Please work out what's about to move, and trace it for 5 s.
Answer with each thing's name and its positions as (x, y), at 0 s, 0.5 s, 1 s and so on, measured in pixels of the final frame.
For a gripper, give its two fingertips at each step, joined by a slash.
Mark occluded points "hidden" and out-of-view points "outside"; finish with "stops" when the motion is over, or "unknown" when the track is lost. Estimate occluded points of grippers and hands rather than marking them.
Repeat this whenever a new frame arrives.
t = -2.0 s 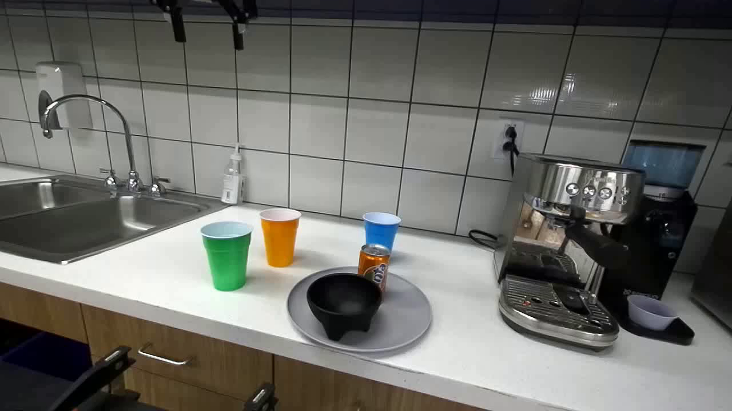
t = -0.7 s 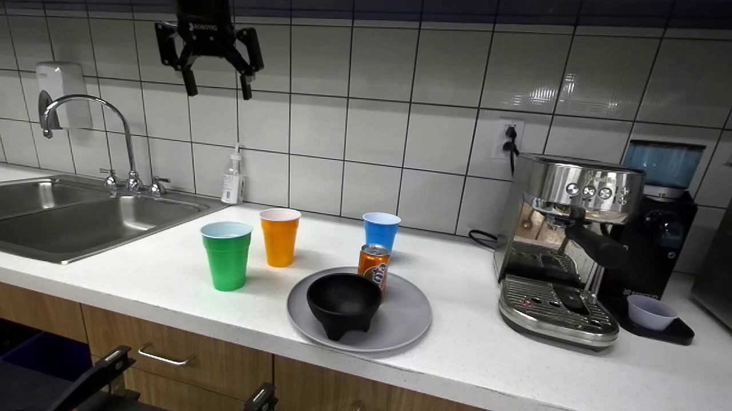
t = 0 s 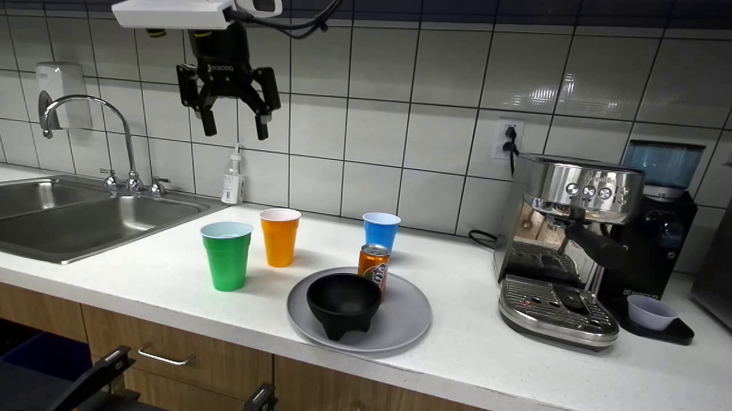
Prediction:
gripper: (263, 138)/(213, 135) (271, 166)/(224, 162) (285, 197)/(242, 191) (297, 228)/(259, 220) (319, 251)/(284, 241) (333, 272)/(300, 260) (335, 289)/(303, 277) (336, 296)/(306, 283) (333, 296)/(306, 280) stops

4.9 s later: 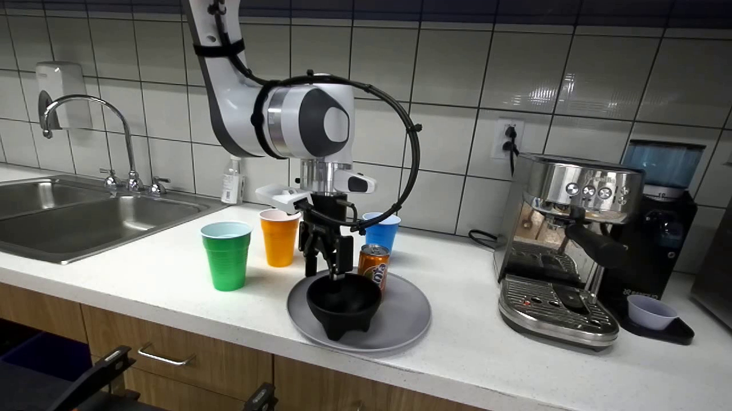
black footed bowl: (344, 306) (342, 304) (345, 298) (344, 294) (356, 295) (368, 297) (387, 300) (417, 303) (444, 305) (463, 313) (476, 320)
gripper: (335, 292)/(310, 277) (328, 288)/(318, 282) (329, 280)/(327, 278) (326, 275)/(324, 274) (321, 268)/(319, 266) (337, 271)/(335, 270) (366, 280)/(364, 278) (395, 277)/(393, 276) (421, 282)/(419, 280) (440, 291)/(437, 289) (458, 298)/(455, 296)

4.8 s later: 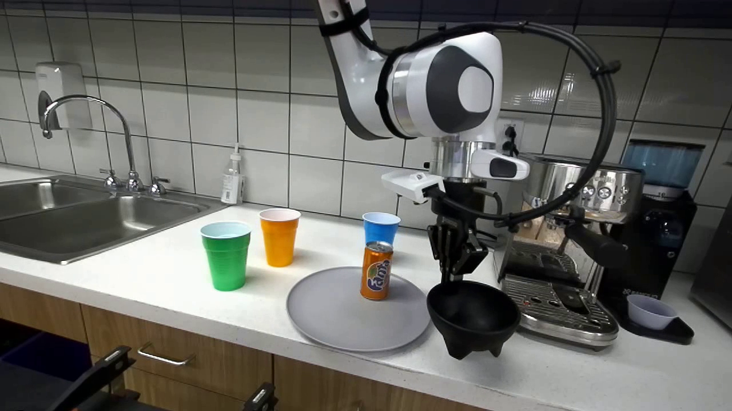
black footed bowl: (474, 319) (481, 323) (488, 327) (486, 328) stops
gripper: (451, 295)/(448, 293) (463, 302)/(461, 300) (468, 304)/(465, 303) (467, 307)/(464, 305) (469, 309)/(455, 298) (475, 289)/(446, 269) (459, 256)/(429, 240) (425, 239)/(396, 225) (399, 240)/(370, 226) (392, 248)/(361, 235) (391, 263)/(360, 249)

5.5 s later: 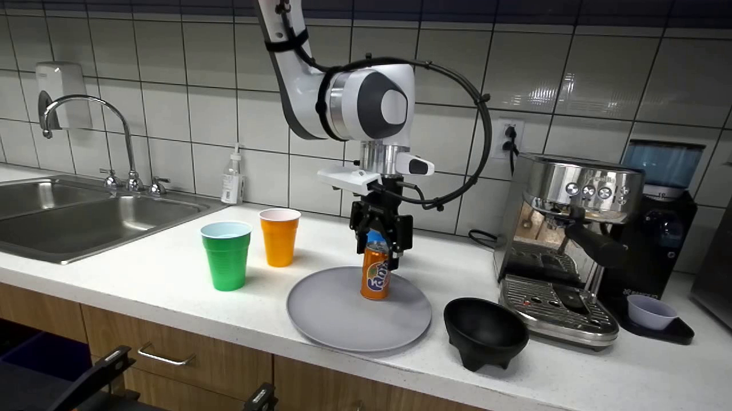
orange Fanta can: (376, 271) (377, 272) (376, 271) (381, 259) (397, 248) (417, 247) (432, 252) (441, 259) (446, 266) stops
gripper: (392, 270)/(362, 256) (387, 271)/(367, 261) (386, 270)/(365, 260) (388, 258)/(368, 248) (406, 247)/(386, 237) (427, 246)/(408, 236) (447, 254)/(427, 243) (452, 260)/(433, 250) (460, 256)/(431, 242) (456, 241)/(427, 227) (435, 224)/(406, 212)

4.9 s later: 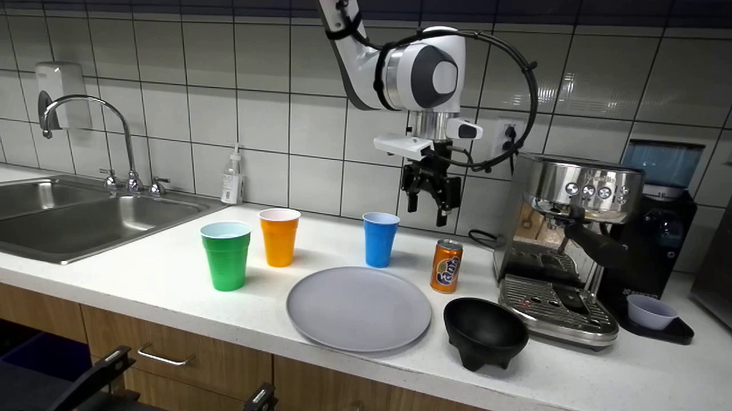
blue plastic cup: (380, 239) (380, 239) (380, 239) (380, 239) (380, 239) (380, 240) (381, 241) (381, 233) (374, 230) (372, 242) (387, 261)
gripper: (442, 227)/(413, 215) (415, 223)/(387, 211) (400, 224)/(373, 212) (403, 235)/(376, 223) (404, 241)/(379, 230) (396, 243)/(386, 239) (393, 238)/(392, 238) (393, 228)/(393, 228) (385, 225)/(384, 225) (385, 239)/(384, 239) (401, 260)/(400, 260)

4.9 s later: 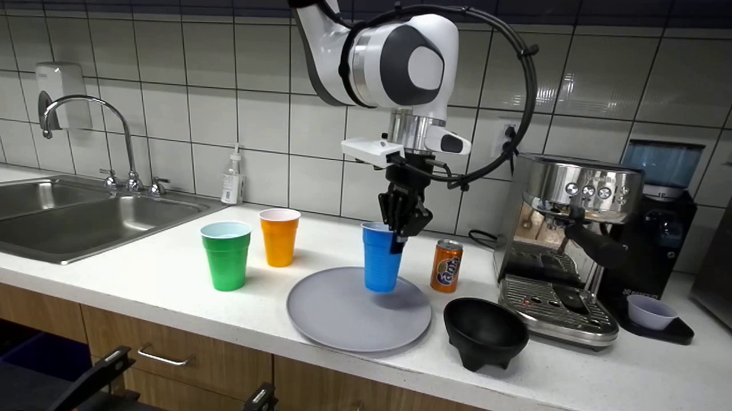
blue plastic cup: (383, 256) (397, 273) (401, 275) (405, 283) stops
gripper: (396, 254)/(395, 254) (411, 272)/(410, 272) (415, 274)/(414, 273) (422, 278)/(411, 269) (434, 278)/(408, 256) (439, 264)/(410, 242) (414, 238)/(384, 218) (368, 212)/(339, 197) (341, 203)/(314, 189) (347, 204)/(319, 190) (345, 208)/(313, 196)

